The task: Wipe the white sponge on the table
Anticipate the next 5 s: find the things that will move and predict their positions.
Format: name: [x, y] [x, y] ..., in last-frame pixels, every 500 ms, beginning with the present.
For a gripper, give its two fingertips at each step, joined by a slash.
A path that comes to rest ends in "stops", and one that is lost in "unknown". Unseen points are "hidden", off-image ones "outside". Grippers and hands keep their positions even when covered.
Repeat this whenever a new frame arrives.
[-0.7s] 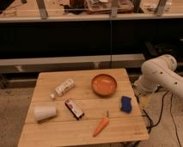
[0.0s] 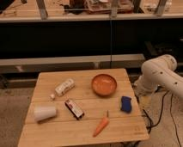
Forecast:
robot's right gripper: [141, 108]/[135, 88] [141, 108]/[135, 88] [141, 109]/[135, 88] [137, 110]/[131, 90] [135, 111]/[127, 92] [134, 111]/[125, 93] [133, 112]/[124, 93] [132, 111]/[123, 94] [132, 112]/[122, 94] [131, 111]/[121, 94] [130, 111]/[120, 94]

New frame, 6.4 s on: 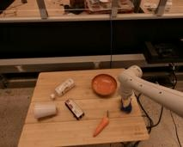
robot's right gripper: [125, 107]/[117, 96] [120, 103]/[116, 98] [115, 99]/[114, 98] [113, 99]/[111, 97] [119, 103]/[111, 94] [130, 102]/[119, 86] [133, 106]/[121, 89] [132, 104]/[121, 88] [137, 99]/[120, 91] [136, 99]/[117, 95] [137, 102]/[118, 96]

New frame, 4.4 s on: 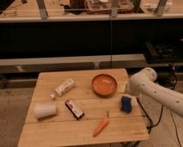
blue sponge: [126, 104] [126, 104] [126, 104] [126, 104] [126, 104] [126, 104] [126, 105] [125, 105] [123, 104] [121, 104] [118, 104]
robot's right gripper: [137, 98]/[119, 94] [136, 102]/[118, 96] [139, 104]/[120, 99] [138, 107]/[120, 102] [136, 108]/[118, 104] [135, 108]/[117, 104] [131, 107]/[120, 105] [126, 106]/[124, 105] [121, 104]/[120, 104] [117, 104]/[116, 104] [113, 105]/[112, 105]

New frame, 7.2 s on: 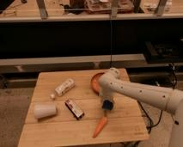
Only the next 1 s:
blue sponge: [108, 103] [108, 102] [110, 98]
orange bowl: [103, 84] [103, 84] [103, 80]
robot's right gripper: [105, 104]/[104, 104] [106, 103]/[105, 103] [108, 99]/[107, 99]

